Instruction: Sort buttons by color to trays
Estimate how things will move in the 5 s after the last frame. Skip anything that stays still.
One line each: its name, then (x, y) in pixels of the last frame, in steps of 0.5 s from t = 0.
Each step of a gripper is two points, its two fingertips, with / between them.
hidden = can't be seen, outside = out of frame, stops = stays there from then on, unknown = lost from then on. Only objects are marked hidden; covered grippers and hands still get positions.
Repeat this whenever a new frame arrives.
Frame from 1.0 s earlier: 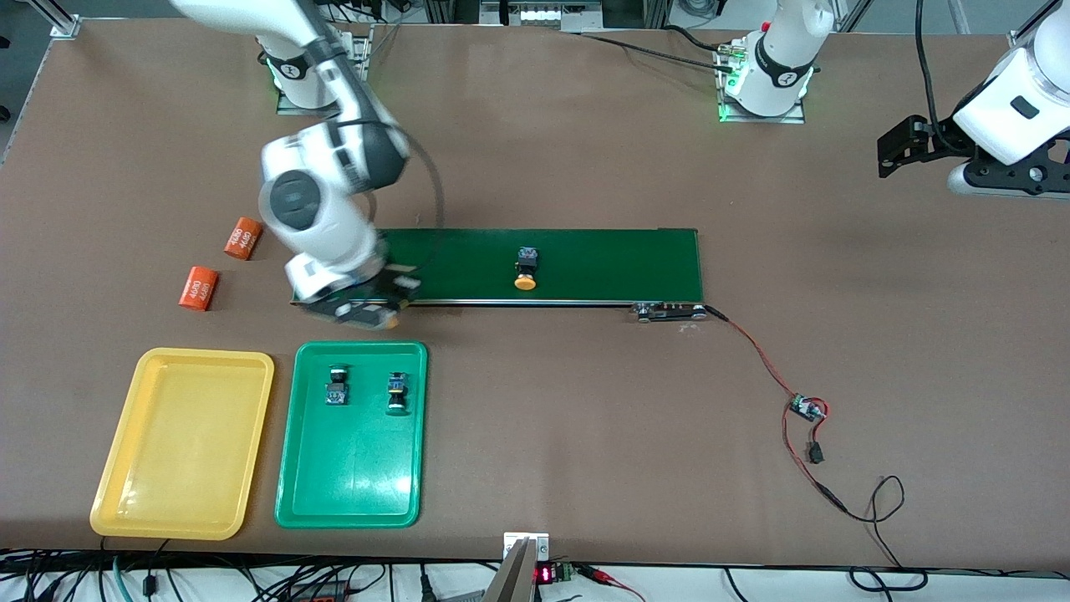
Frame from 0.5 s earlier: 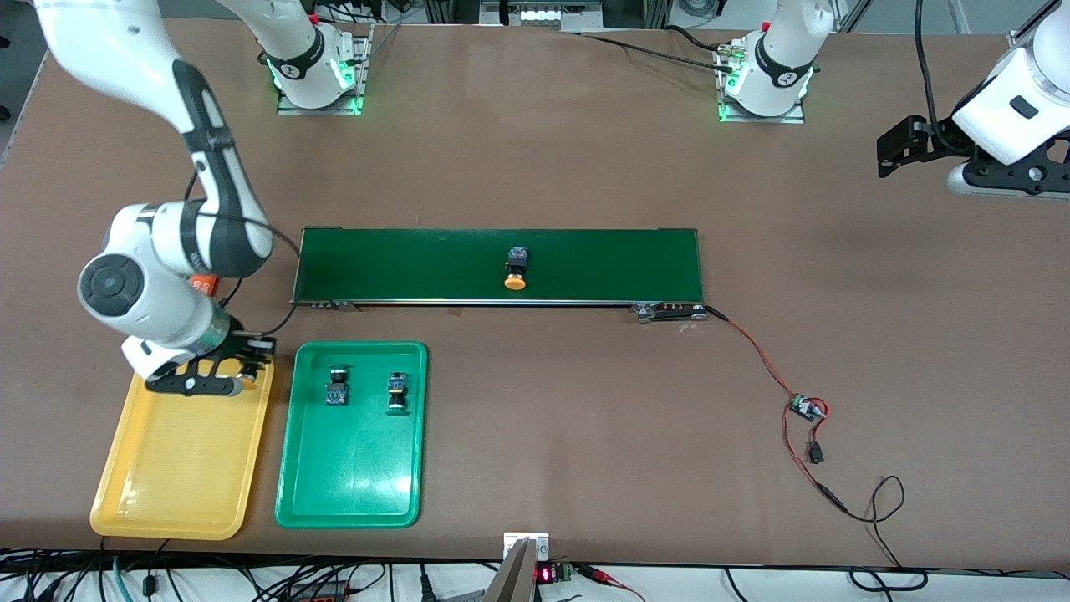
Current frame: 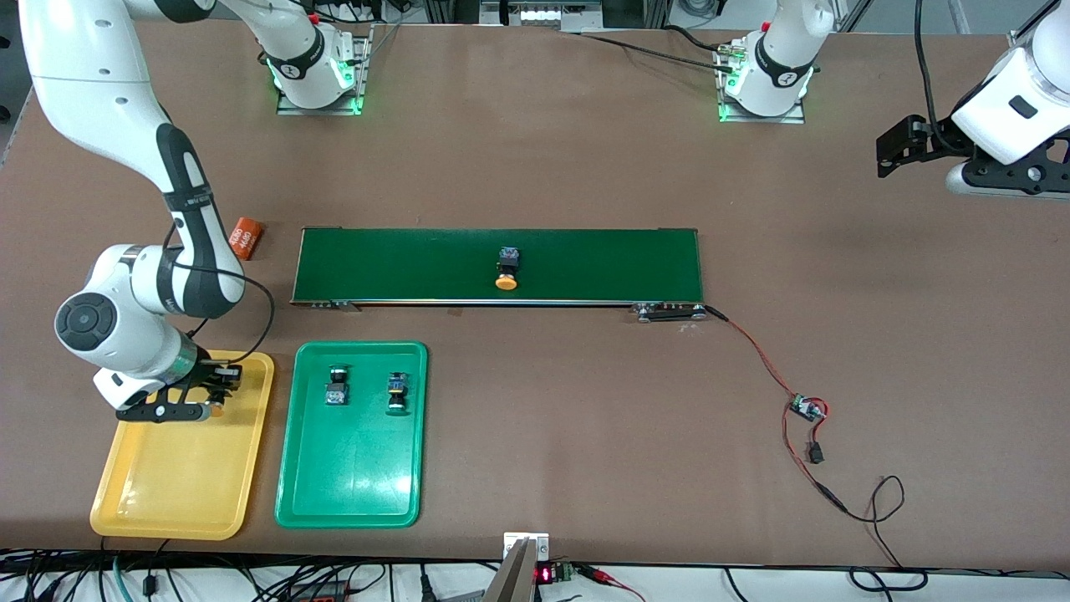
yellow-capped push button: (507, 268) (497, 268) (487, 268) (478, 268) (469, 268) (460, 268) (452, 268) (444, 268) (392, 302) (341, 335) (255, 363)
robot's right gripper: (212, 386)/(232, 386) (196, 396)/(231, 396) (186, 386)/(236, 383) (269, 341)/(321, 339) (388, 288)/(437, 293) (419, 259)/(466, 268) (420, 256)/(464, 265) (422, 256)/(462, 264) (432, 258)/(451, 262) (373, 308)/(391, 315) (256, 349)/(276, 352)

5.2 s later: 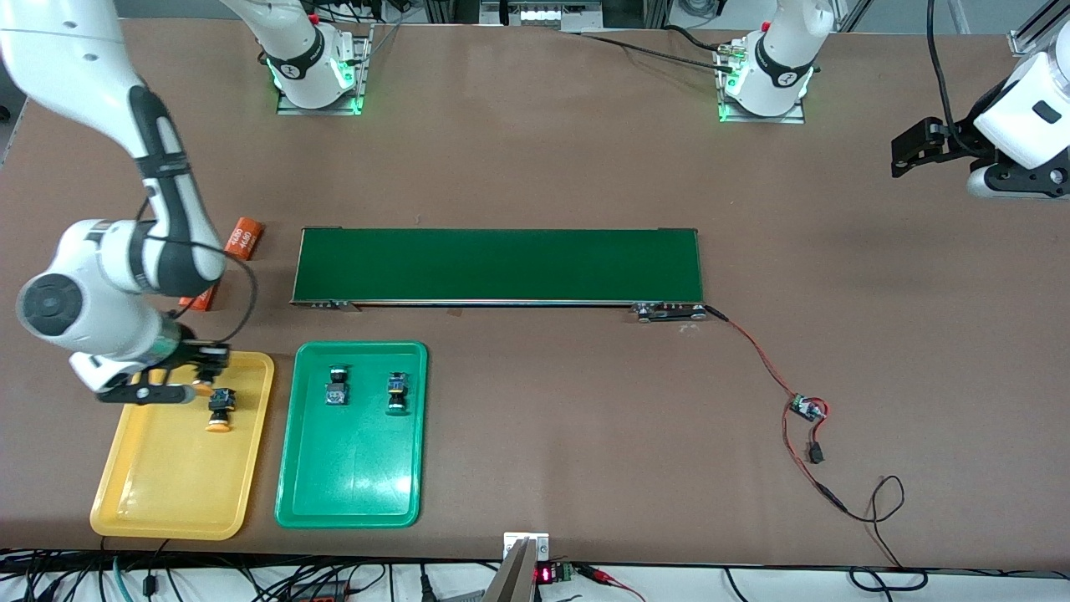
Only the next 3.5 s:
yellow-capped push button: (206, 375) (176, 397) (177, 410) stops
robot's right gripper: (200, 362)/(221, 363) (175, 391)/(196, 388) (159, 402)/(181, 397) (147, 396)/(193, 386) (112, 327)/(172, 321) (47, 248)/(116, 248) (28, 225)/(99, 227) (44, 215)/(113, 216)

